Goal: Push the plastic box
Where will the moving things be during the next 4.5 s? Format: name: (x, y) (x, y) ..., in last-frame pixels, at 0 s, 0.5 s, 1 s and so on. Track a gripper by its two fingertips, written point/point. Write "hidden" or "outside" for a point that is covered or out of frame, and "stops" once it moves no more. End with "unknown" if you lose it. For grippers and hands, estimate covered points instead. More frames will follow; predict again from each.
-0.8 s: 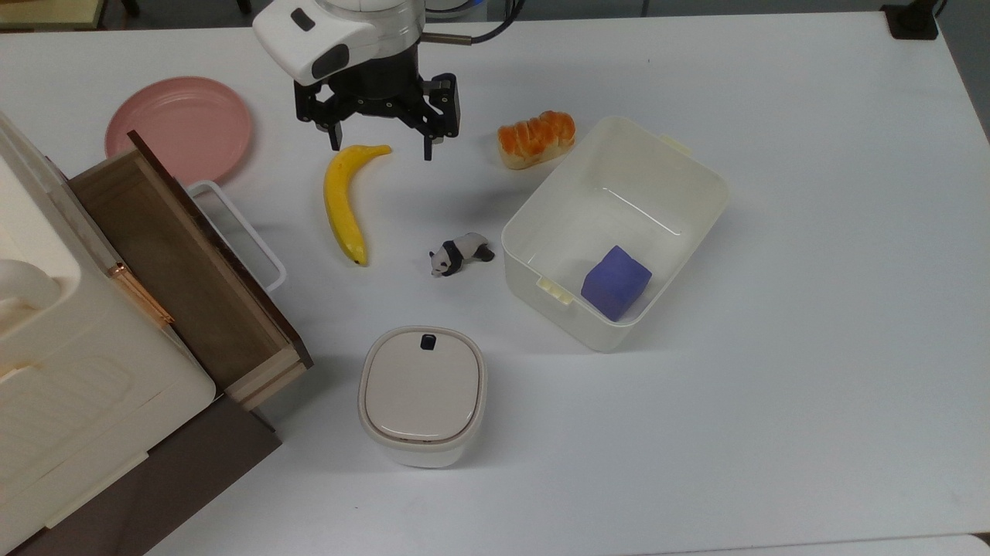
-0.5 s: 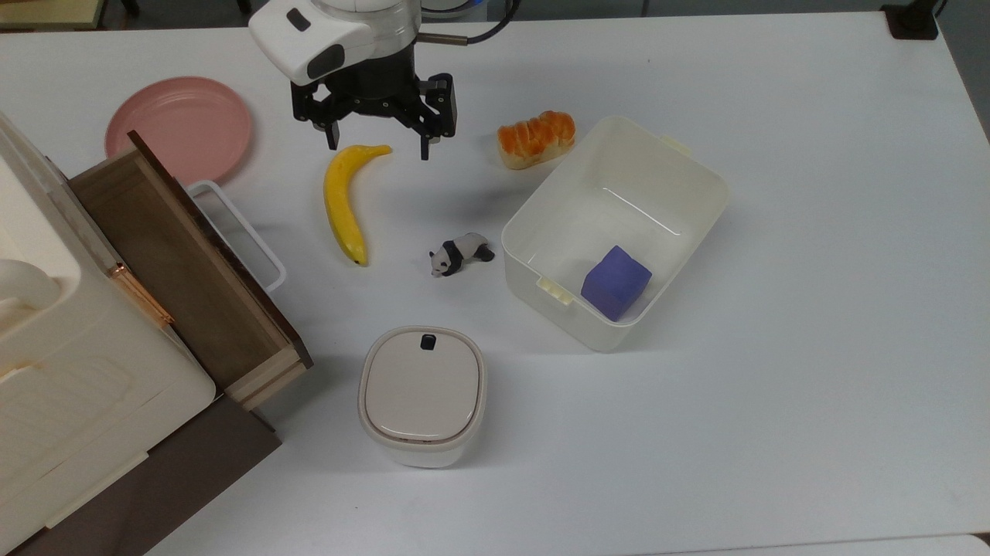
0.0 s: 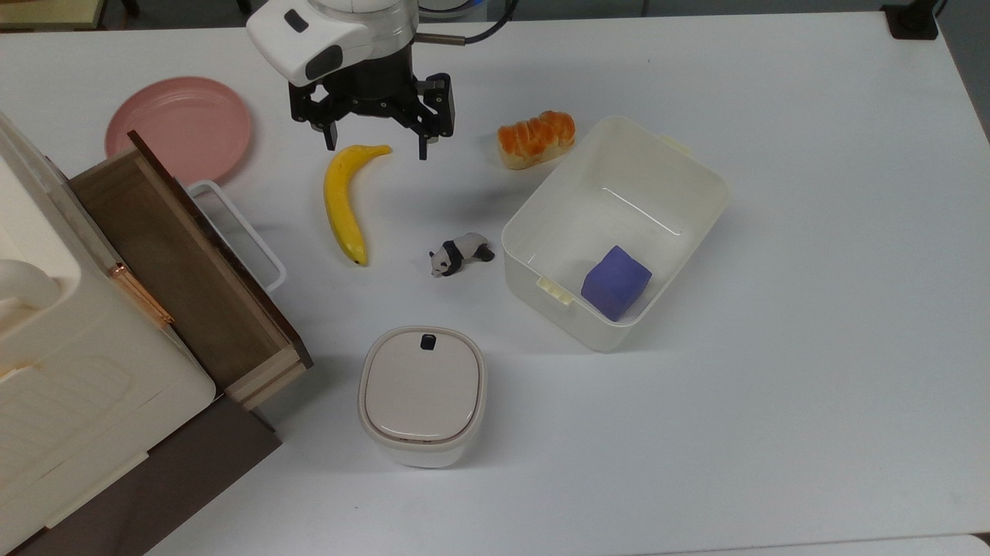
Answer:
translucent plastic box: (614, 233) (614, 233) (614, 233) (614, 233) (614, 233) (615, 234) (633, 257) (645, 269) (654, 278) (654, 278)
purple cube: (616, 283) (616, 283) (616, 283) (616, 283) (616, 283) (616, 283) (633, 306) (647, 317) (657, 326) (657, 326)
gripper: (336, 144)/(419, 152) (341, 148)/(423, 154) (348, 158)/(427, 146) (392, 171)/(456, 135) (474, 160)/(525, 117) (513, 180)/(558, 137) (522, 236)/(565, 195) (533, 267)/(571, 226) (466, 214)/(520, 177) (308, 132)/(394, 129)

